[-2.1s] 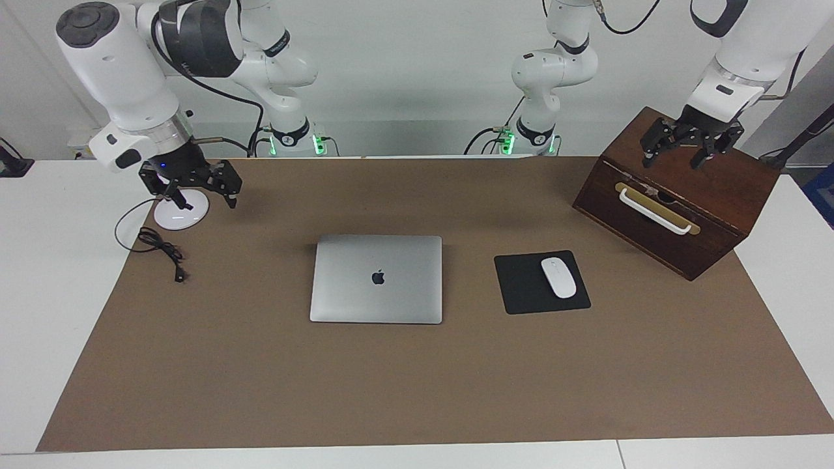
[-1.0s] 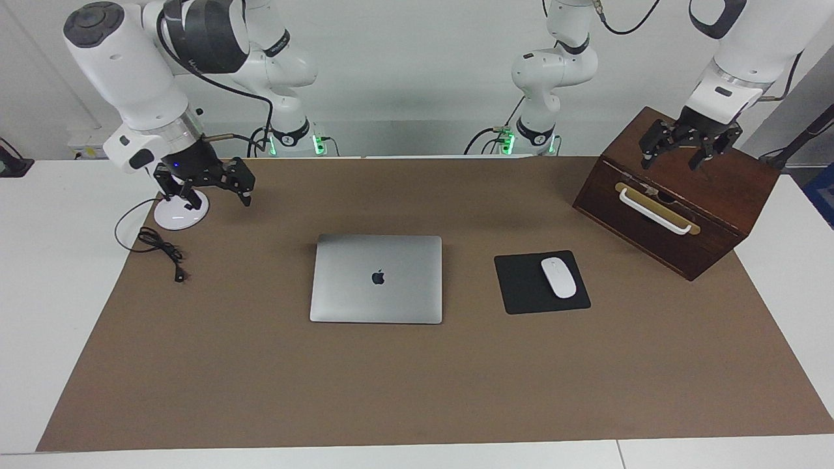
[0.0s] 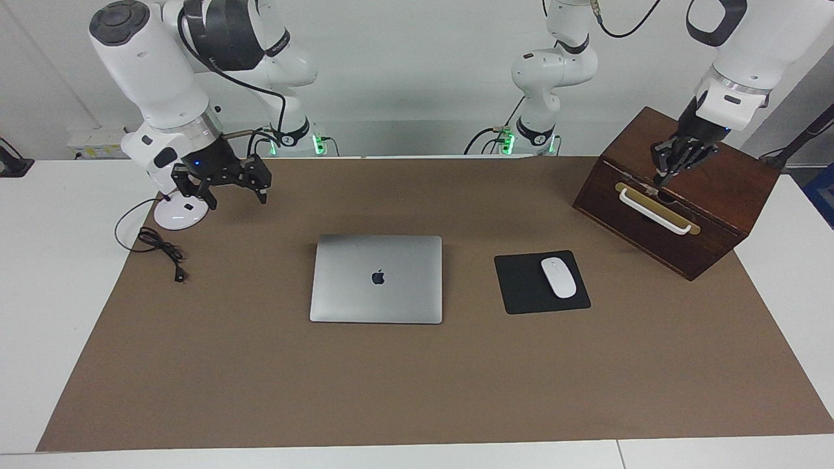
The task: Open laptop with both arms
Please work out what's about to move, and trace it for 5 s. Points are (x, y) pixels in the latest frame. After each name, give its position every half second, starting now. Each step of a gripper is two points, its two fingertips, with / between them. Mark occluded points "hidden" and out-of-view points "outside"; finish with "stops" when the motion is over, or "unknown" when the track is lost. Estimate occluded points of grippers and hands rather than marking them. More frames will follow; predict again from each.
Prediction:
robot's left gripper: (659, 182)/(661, 182) (648, 180)/(649, 180) (632, 184)/(633, 184) (571, 204)/(572, 204) (532, 208)/(533, 208) (508, 230)/(509, 230) (489, 242)/(490, 242) (471, 241)/(472, 241) (445, 228)/(445, 228) (436, 240)/(437, 240) (435, 248)/(436, 248)
robot's right gripper: (216, 206)/(262, 201) (232, 205)/(278, 198) (254, 206)/(299, 197) (280, 206)/(322, 197) (294, 213)/(334, 205) (314, 220)/(351, 208) (322, 223)/(357, 210) (329, 222)/(360, 209) (333, 227)/(362, 213) (334, 232)/(363, 218) (335, 233)/(363, 219)

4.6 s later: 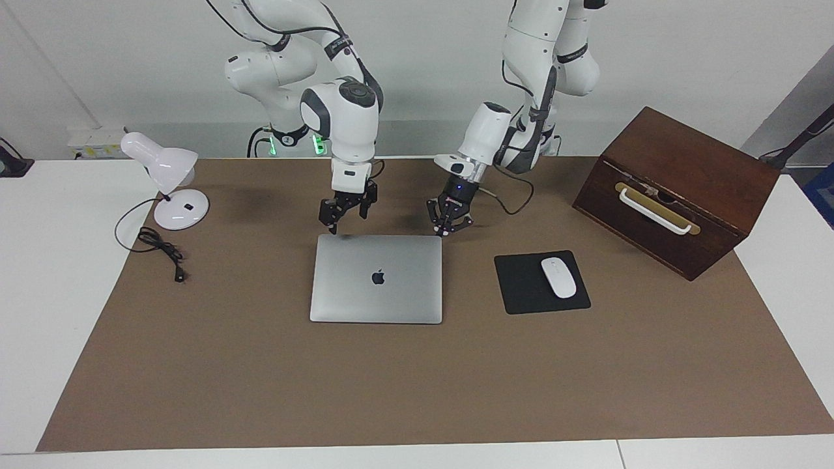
robot's right gripper: (334, 233)/(362, 218) (335, 233)/(363, 219) (336, 233)/(364, 219) (336, 234)/(364, 219) (338, 236)/(365, 221) (345, 244)/(372, 228) (346, 249)/(372, 233) (343, 255)/(369, 239) (344, 256)/(369, 239) (342, 264)/(369, 247) (338, 271)/(366, 253)

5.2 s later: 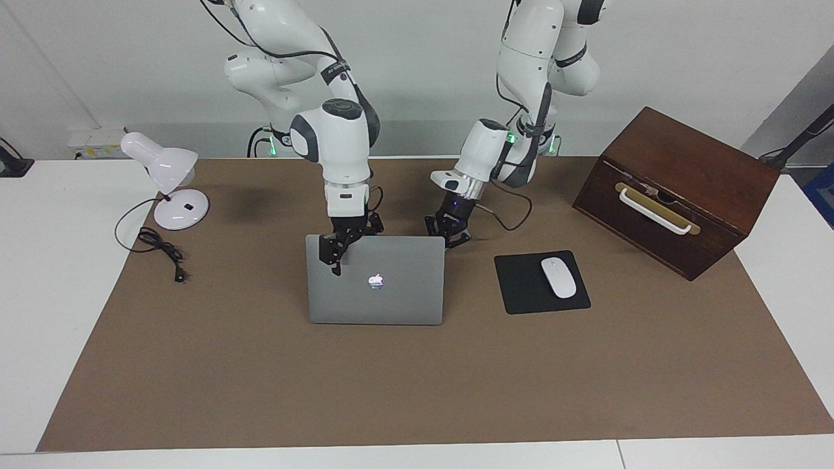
robot's left gripper: (435, 259)/(436, 259) (435, 259)/(436, 259) (435, 259)/(436, 259) (435, 259)/(436, 259) (435, 259)/(435, 259) (435, 259)/(435, 259) (435, 259)/(435, 259) (435, 259)/(436, 259) (435, 258)/(435, 258) (449, 241)/(450, 241) (484, 207)/(504, 214)
robot's right gripper: (337, 274)/(366, 256) (323, 286)/(355, 267) (315, 296)/(348, 276) (304, 308)/(339, 287) (296, 316)/(331, 294) (293, 323)/(328, 301) (293, 314)/(328, 291) (289, 279)/(327, 257) (259, 235)/(301, 213) (233, 195)/(280, 185) (215, 159)/(261, 156)

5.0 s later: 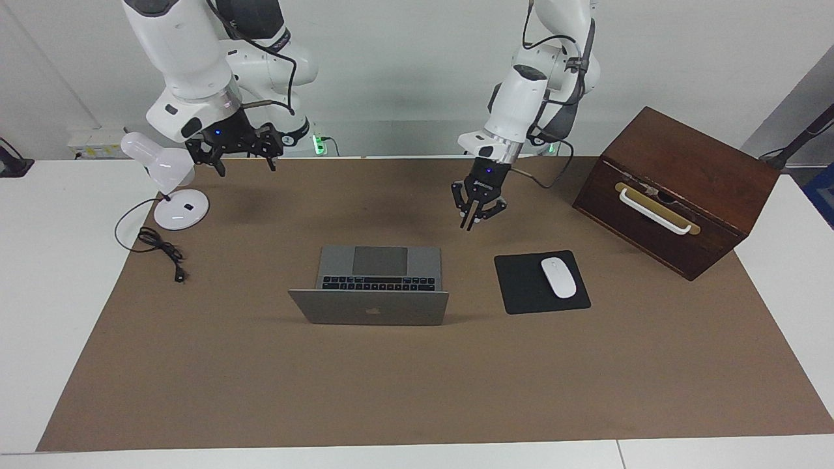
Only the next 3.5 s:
robot's left gripper: (481, 210)/(499, 217) (532, 174)/(573, 183) (631, 170)/(669, 169) (645, 165)/(684, 163) (643, 171)/(682, 168) (652, 173)/(693, 169) stops
robot's right gripper: (215, 160)/(262, 157) (209, 172)/(255, 170) (202, 191)/(247, 190) (201, 180)/(247, 181) (193, 180)/(239, 181) (187, 174)/(233, 176) (186, 169)/(232, 171) (188, 179)/(233, 181)

